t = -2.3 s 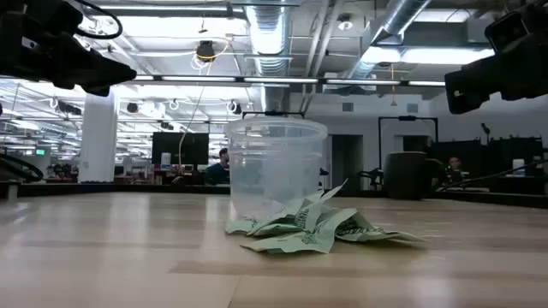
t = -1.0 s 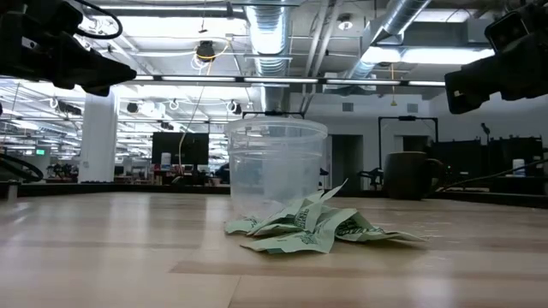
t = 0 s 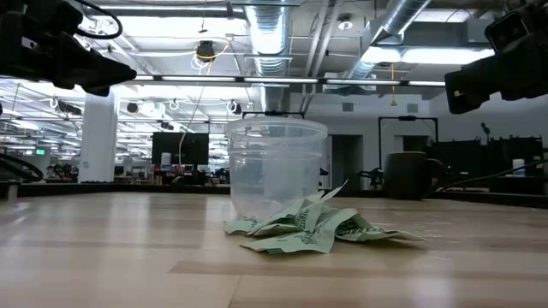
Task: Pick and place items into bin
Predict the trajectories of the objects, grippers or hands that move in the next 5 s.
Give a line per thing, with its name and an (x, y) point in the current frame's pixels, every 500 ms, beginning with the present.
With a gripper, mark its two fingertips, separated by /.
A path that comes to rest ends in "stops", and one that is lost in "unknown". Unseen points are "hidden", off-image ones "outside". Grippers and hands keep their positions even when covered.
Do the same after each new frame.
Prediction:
robot's right gripper: (460, 72)/(445, 79) (460, 72)/(445, 79) (460, 72)/(445, 79) (460, 72)/(445, 79) (460, 72)/(445, 79) (460, 73)/(445, 78) (464, 44)/(447, 52) outside outside outside/(391, 2) (357, 59)/(354, 65)

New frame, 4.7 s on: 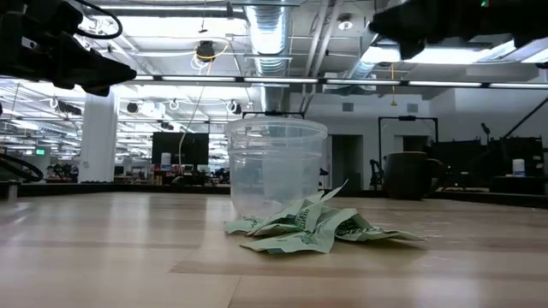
robot's right gripper: (371, 20)/(367, 27) (353, 80)/(350, 85) (347, 122)/(345, 123) (339, 149)/(335, 148) (331, 150)/(327, 147) (326, 151)/(323, 148) (319, 137)/(315, 134) (318, 164)/(313, 161) (306, 156)/(301, 152) (309, 158)/(305, 154) (362, 157)/(357, 154)

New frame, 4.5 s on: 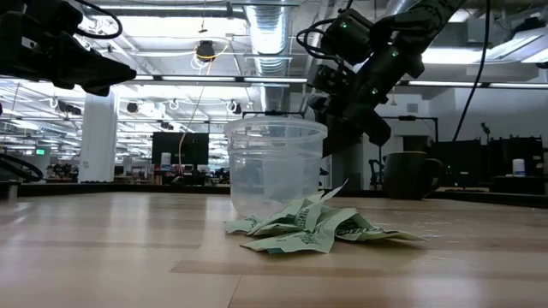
robot's right gripper: (309, 158)/(305, 154) (362, 157)/(357, 154) (387, 113)/(372, 122) (394, 91)/(376, 101) (370, 99)/(356, 108) (332, 151)/(320, 157) (362, 176)/(343, 179) (379, 188)/(354, 185) (360, 176)/(335, 169) (354, 171)/(330, 166) (353, 224)/(327, 211)

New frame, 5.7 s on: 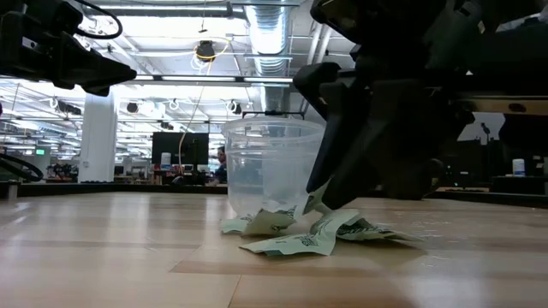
green sweetener packet: (295, 212) (281, 205) (268, 139) (263, 103) (268, 109) (266, 108) (270, 131) (285, 194) (288, 207) stops
robot's right gripper: (326, 203)/(315, 196) (318, 194)/(318, 194) (306, 123)/(306, 123) (281, 88)/(281, 88) (285, 105)/(285, 105) (284, 103)/(284, 103) (282, 102)/(281, 101) (296, 106)/(292, 106) (348, 102)/(335, 106) (362, 137)/(339, 136) (366, 158)/(339, 152)

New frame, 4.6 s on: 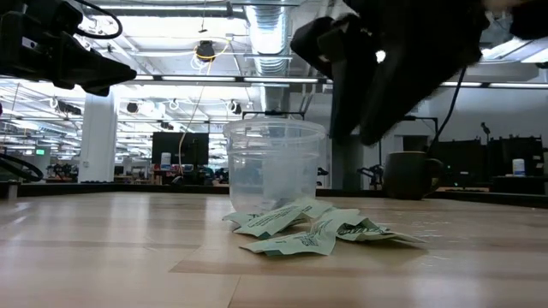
green sweetener packet: (306, 238) (306, 238) (306, 238) (306, 238) (306, 238) (305, 236) (301, 231) (297, 228) (298, 227) (285, 192) (278, 153)
robot's right gripper: (363, 145)/(339, 142) (367, 159)/(339, 152) (354, 132)/(323, 124) (363, 99)/(328, 90) (368, 207)/(335, 188) (356, 251)/(321, 225) (347, 244)/(328, 230) (339, 239)/(337, 237) (338, 238)/(338, 238) (323, 189)/(323, 189) (314, 93)/(314, 93)

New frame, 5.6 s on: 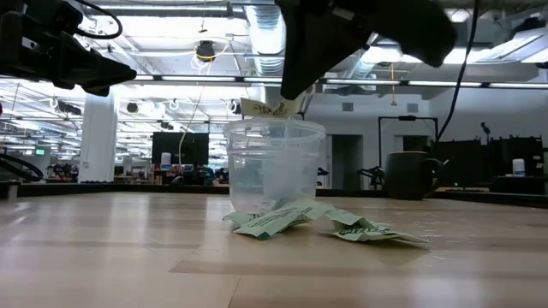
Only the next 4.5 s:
green sweetener packet: (271, 109) (268, 112) (269, 113) (263, 181) (262, 198) stops
robot's right gripper: (288, 97)/(288, 97) (284, 101)/(284, 101) (284, 101)/(284, 101) (287, 104)/(281, 98) (294, 93)/(288, 87) (363, 116)/(355, 115) (389, 144)/(383, 146) (368, 143)/(380, 152) (363, 134)/(397, 156) (372, 199)/(407, 207)

